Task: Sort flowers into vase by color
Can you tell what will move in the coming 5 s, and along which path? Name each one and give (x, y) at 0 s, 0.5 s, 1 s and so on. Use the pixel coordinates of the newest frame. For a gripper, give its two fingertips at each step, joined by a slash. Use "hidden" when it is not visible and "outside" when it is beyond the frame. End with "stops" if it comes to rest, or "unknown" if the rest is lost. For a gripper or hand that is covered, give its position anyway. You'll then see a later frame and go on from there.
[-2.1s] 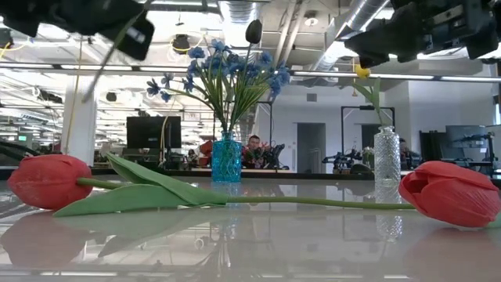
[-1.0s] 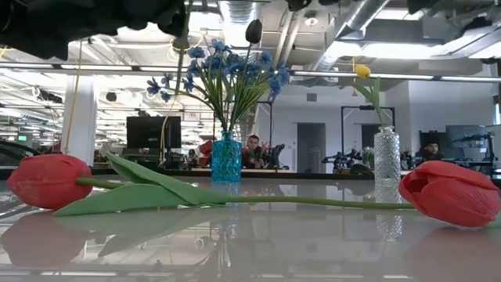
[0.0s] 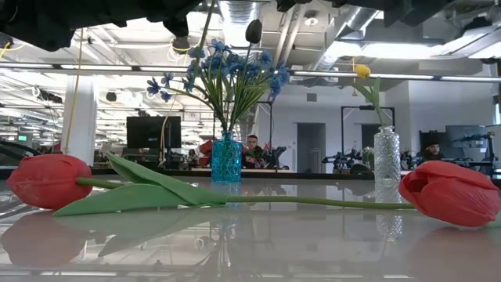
yellow tulip: (206, 27) (211, 26) (217, 24) (260, 25) (327, 28) (382, 31) (386, 38) (390, 44) (391, 56) (399, 76) (406, 88)
robot's left gripper: outside outside outside (231, 24)/(231, 21) (224, 57)/(224, 56) (224, 69)/(224, 68) stops
robot's right gripper: outside outside outside outside outside (384, 37)/(384, 37) (388, 51)/(388, 51) (389, 56)/(389, 56) (386, 76)/(387, 76) (390, 83)/(395, 84) (392, 97)/(403, 100)

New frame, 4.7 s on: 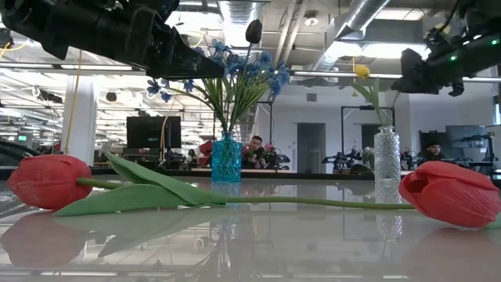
yellow tulip: (405, 85) (406, 90) (406, 94) (407, 93) (408, 92) (414, 95) stops
red tulip: (452, 195) (452, 195) (452, 195) (452, 195) (452, 195) (452, 195) (452, 195) (459, 195) (452, 197) (451, 197) (451, 179)
robot's right gripper: (392, 88)/(399, 91) (393, 98)/(404, 101) (391, 115)/(401, 115) (400, 121)/(409, 123) (374, 76)/(373, 91) (381, 22)/(366, 46) outside/(470, 91) outside outside outside outside

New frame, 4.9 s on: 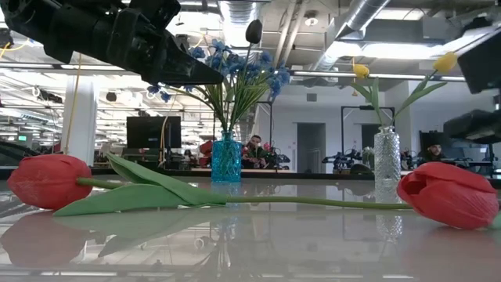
red tulip: (451, 197) (450, 110) (450, 23) (380, 20) (370, 29) (373, 43) (373, 55) (366, 64) (364, 74) (369, 82) (378, 86)
robot's right gripper: outside outside (470, 68)/(470, 68) (370, 16)/(370, 16) (367, 29)/(368, 29) (374, 47)/(374, 47) (372, 54)/(372, 54) (365, 66)/(365, 66) (365, 78)/(367, 78) (373, 88)/(376, 87) (385, 98)/(387, 97)

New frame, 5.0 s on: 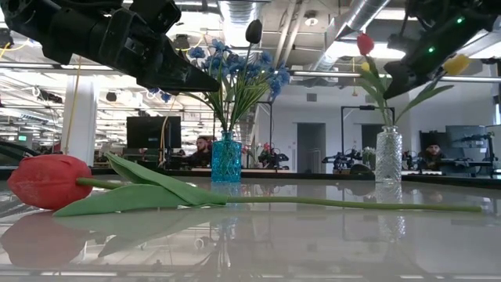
red tulip: (168, 190) (168, 190) (168, 190) (168, 190) (168, 190) (168, 190) (168, 190) (166, 190) (233, 170) (329, 72) (379, 29)
robot's left gripper: (219, 87)/(216, 85) (219, 87)/(216, 85) (218, 88)/(216, 86) (218, 88)/(215, 87) (217, 87)/(214, 85) (217, 87)/(214, 85) (215, 93)/(212, 90) (214, 95)/(210, 93) (214, 95)/(210, 93) (210, 103)/(207, 102) (211, 104)/(207, 102)
robot's right gripper: (385, 98)/(387, 97) (390, 103)/(391, 103) (390, 93)/(391, 92) (376, 51)/(376, 54) (319, 30)/(314, 34) (264, 117)/(257, 120) (257, 156)/(245, 163) (259, 236)/(251, 230) (302, 197)/(302, 197) (334, 81)/(334, 81) outside

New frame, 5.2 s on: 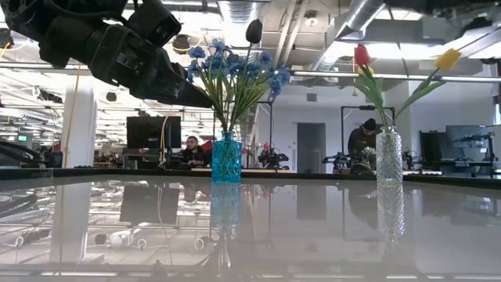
red tulip: (394, 20) (402, 39) (393, 49) (385, 59) (378, 67) (373, 73) (370, 81) (375, 85) stops
robot's left gripper: (211, 104)/(208, 103) (212, 89)/(209, 87) (173, 50)/(170, 46) (168, 52)/(164, 48) (168, 52)/(164, 48) (168, 53)/(164, 49) (168, 53)/(164, 49) (168, 53)/(165, 49) (169, 58)/(166, 54) (163, 64)/(159, 60) (144, 52)/(140, 47)
robot's right gripper: outside (399, 33)/(399, 33) (391, 51)/(391, 51) (382, 64)/(382, 64) (379, 68)/(380, 68) (373, 70)/(374, 70) (371, 70)/(376, 69) (369, 66)/(378, 65) (360, 33)/(368, 32) (362, 3)/(363, 10) (388, 53)/(386, 57)

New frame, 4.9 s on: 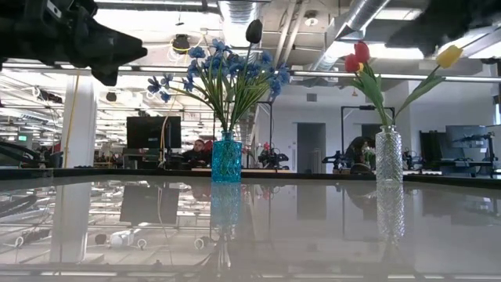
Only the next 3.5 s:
robot's left gripper: (146, 49)/(142, 44) (143, 54)/(139, 49) (141, 50)/(135, 44) (141, 44)/(136, 38) (137, 69)/(132, 64) (112, 133)/(105, 132) (107, 140)/(100, 140) (107, 140)/(100, 140)
robot's right gripper: (388, 38)/(385, 44) (397, 89)/(397, 89) (399, 92)/(399, 92) (393, 92)/(391, 94) stops

